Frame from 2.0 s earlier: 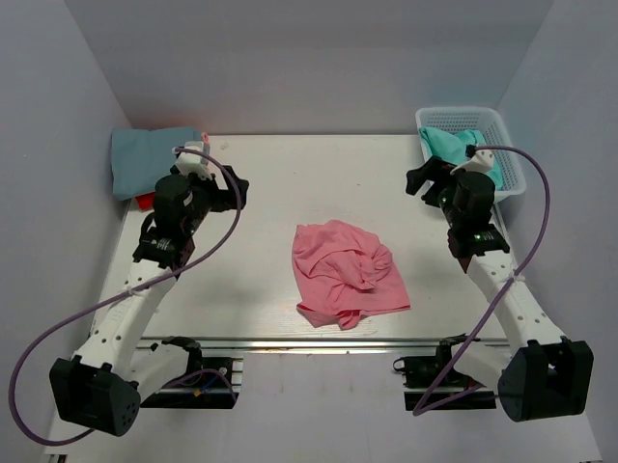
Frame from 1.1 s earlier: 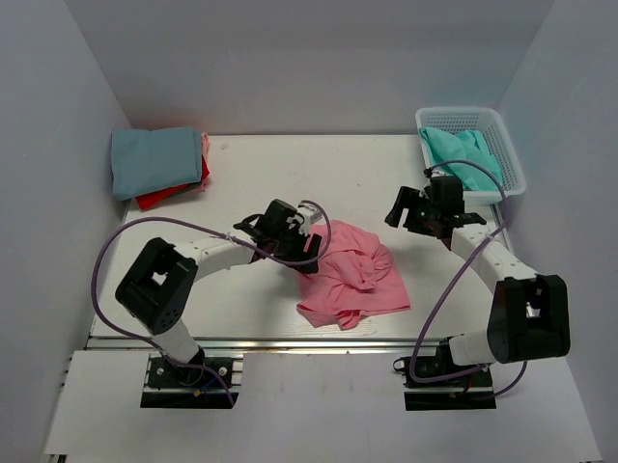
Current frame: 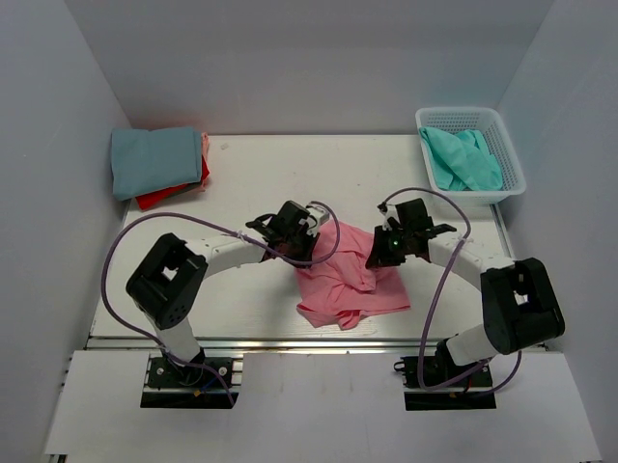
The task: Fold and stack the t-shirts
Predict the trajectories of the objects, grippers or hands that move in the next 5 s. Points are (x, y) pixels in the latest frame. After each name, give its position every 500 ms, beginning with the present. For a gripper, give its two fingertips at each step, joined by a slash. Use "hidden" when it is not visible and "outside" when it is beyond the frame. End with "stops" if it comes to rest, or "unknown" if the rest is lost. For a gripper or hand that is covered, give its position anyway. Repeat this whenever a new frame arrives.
pink t-shirt: (349, 274) (348, 271) (331, 183) (326, 131) (320, 152) (314, 207) (316, 253) (316, 253) (320, 256) (334, 266) (345, 274)
robot's left gripper: (310, 264)/(310, 264) (316, 217)/(316, 217) (285, 100)/(285, 100) (242, 40)/(242, 40) (224, 40)/(224, 40) (287, 117)/(287, 117) (264, 165)/(293, 169) (248, 192)/(280, 192) (273, 273)/(298, 273) (286, 235)/(312, 236) (245, 235)/(276, 233)
robot's right gripper: (367, 265)/(368, 264) (367, 222)/(367, 222) (397, 95)/(397, 95) (426, 37)/(426, 37) (450, 30)/(450, 30) (375, 100)/(375, 100) (357, 165)/(383, 167) (339, 165)/(364, 163) (313, 206)/(335, 205) (364, 243)/(387, 253) (358, 229)/(387, 227)

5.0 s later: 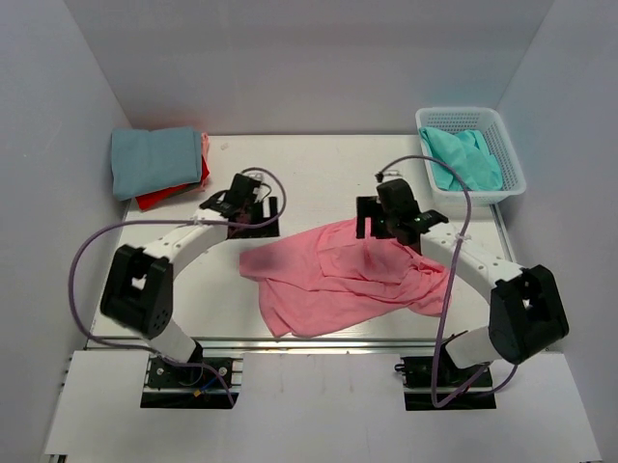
pink t-shirt: (346, 274) (346, 274) (346, 274) (345, 274) (343, 269) (321, 236) (317, 163) (335, 151) (340, 191) (340, 236) (317, 255)
robot's left gripper: (245, 235)/(275, 233) (225, 268)/(248, 257) (240, 267)/(249, 263) (248, 260)/(248, 260) (245, 239)/(245, 239) (216, 170)/(216, 170) (155, 121)/(155, 121) (110, 89)/(110, 89) (73, 105)/(73, 105) (156, 118)/(156, 118) (221, 168)/(221, 168)
robot's right gripper: (357, 229)/(387, 227) (318, 243)/(339, 231) (312, 251)/(329, 240) (329, 244)/(331, 243) (348, 217)/(348, 217) (427, 148)/(427, 148) (500, 71)/(500, 71) (609, 16)/(609, 16) outside (498, 52)/(498, 52) (408, 129)/(408, 129)

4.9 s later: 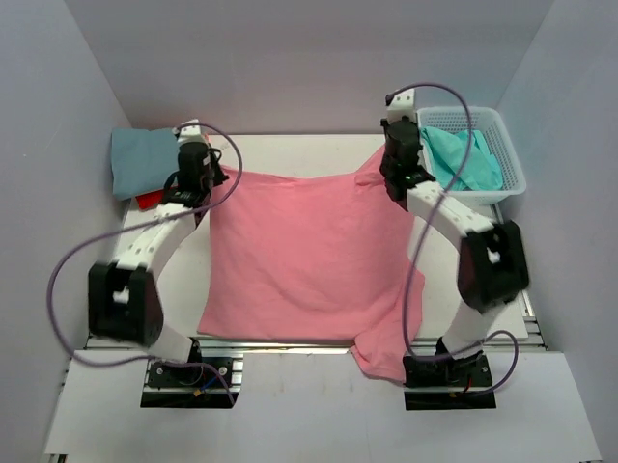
pink t-shirt: (317, 258) (318, 242) (318, 241) (318, 254) (317, 259) stops
robot's left gripper: (215, 166)/(215, 166) (230, 155)/(230, 155) (227, 165)/(227, 165) (216, 172)/(216, 172) (213, 209)/(216, 208) (193, 202)/(222, 191) (231, 188)/(256, 181) (230, 198)/(254, 190) (222, 200)/(246, 190) (222, 201)/(247, 191) (216, 209)/(242, 198)
robot's right gripper: (413, 123)/(413, 123) (397, 129)/(397, 129) (403, 148)/(403, 148) (409, 200)/(409, 200) (407, 258)/(410, 259) (395, 220)/(425, 229) (396, 204)/(421, 212) (414, 211)/(414, 211) (411, 208)/(411, 208) (385, 195)/(409, 199) (367, 231)/(390, 235)

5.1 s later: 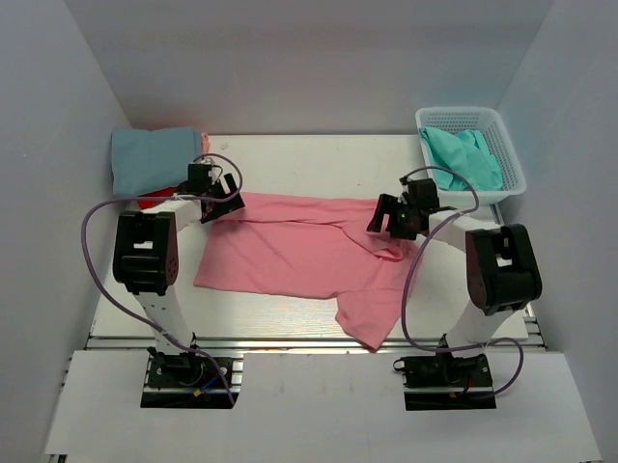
pink t-shirt: (315, 259) (327, 231) (327, 231) (327, 231) (327, 231) (327, 231) (327, 231) (326, 229) (323, 222) (323, 211) (322, 206)
robot's left gripper: (219, 214)/(244, 204) (228, 204)/(251, 193) (223, 209)/(248, 197) (203, 288)/(228, 271) (210, 276)/(226, 266) (226, 271)/(226, 271) (225, 271)/(225, 271) (225, 270)/(225, 270) (223, 256)/(223, 256) (214, 226)/(214, 226) (210, 216)/(210, 216)
robot's right gripper: (369, 228)/(392, 234) (376, 193)/(398, 199) (376, 196)/(402, 198) (391, 234)/(417, 243) (389, 237)/(415, 246) (395, 250)/(423, 260) (391, 281)/(418, 292) (397, 295)/(397, 295) (386, 246)/(386, 246) (397, 204)/(397, 204) (400, 183)/(400, 183)

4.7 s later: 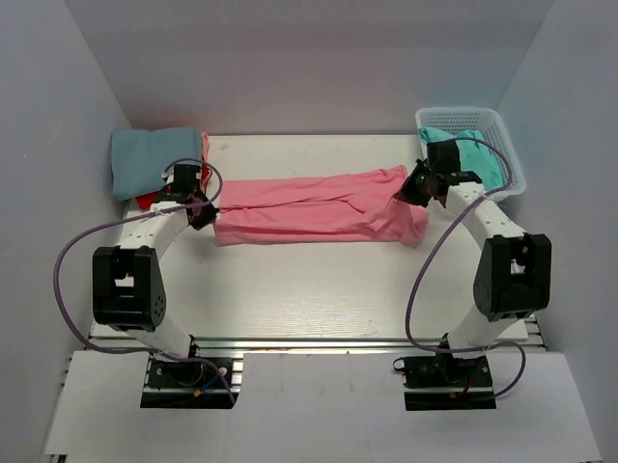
pink t-shirt: (323, 207) (322, 205) (322, 204) (322, 204) (322, 204) (321, 203) (318, 205) (315, 206) (308, 230) (308, 245) (308, 245)
robot's left gripper: (211, 219)/(211, 219) (211, 214)/(211, 214) (202, 213)/(224, 197) (212, 198)/(237, 184) (240, 214)/(262, 204) (235, 221)/(258, 211) (241, 217)/(263, 210) (245, 208)/(267, 204) (292, 289)/(309, 285) (288, 260)/(309, 264) (236, 258)/(264, 249)
robot's right gripper: (397, 195)/(397, 195) (400, 175)/(400, 175) (384, 164)/(397, 170) (374, 180)/(396, 188) (353, 192)/(373, 199) (332, 159)/(351, 166) (345, 182)/(367, 187) (356, 195)/(378, 202) (313, 160)/(329, 167) (306, 141)/(328, 141) (295, 201)/(321, 196)

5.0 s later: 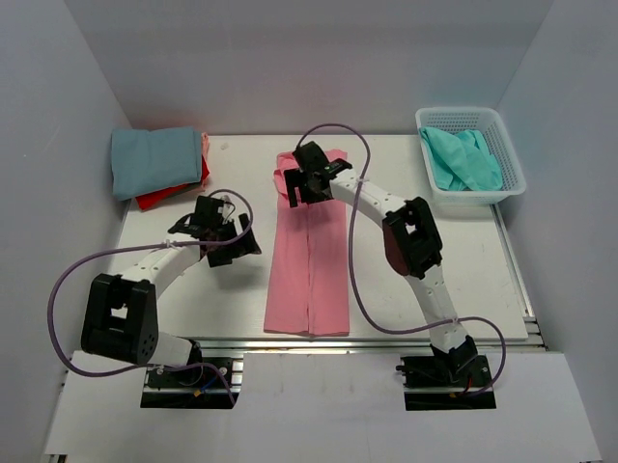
pink t-shirt: (308, 245) (310, 232) (314, 220) (316, 217) (316, 217) (316, 217) (316, 214) (315, 195) (315, 186) stops
robot's left gripper: (233, 261)/(261, 251) (228, 265)/(255, 253) (240, 248)/(265, 239) (260, 270)/(286, 269) (270, 292)/(290, 292) (288, 298)/(288, 298) (297, 280)/(297, 280) (297, 224)/(297, 224) (290, 187)/(290, 187) (287, 190)/(287, 190) (266, 174)/(291, 169)
robot's right gripper: (295, 203)/(321, 198) (299, 199)/(324, 194) (301, 184)/(325, 180) (318, 203)/(343, 197) (341, 287)/(364, 285) (351, 296)/(351, 296) (345, 277)/(345, 277) (339, 216)/(339, 216) (338, 178)/(338, 178) (339, 178)/(339, 178) (327, 166)/(345, 168)

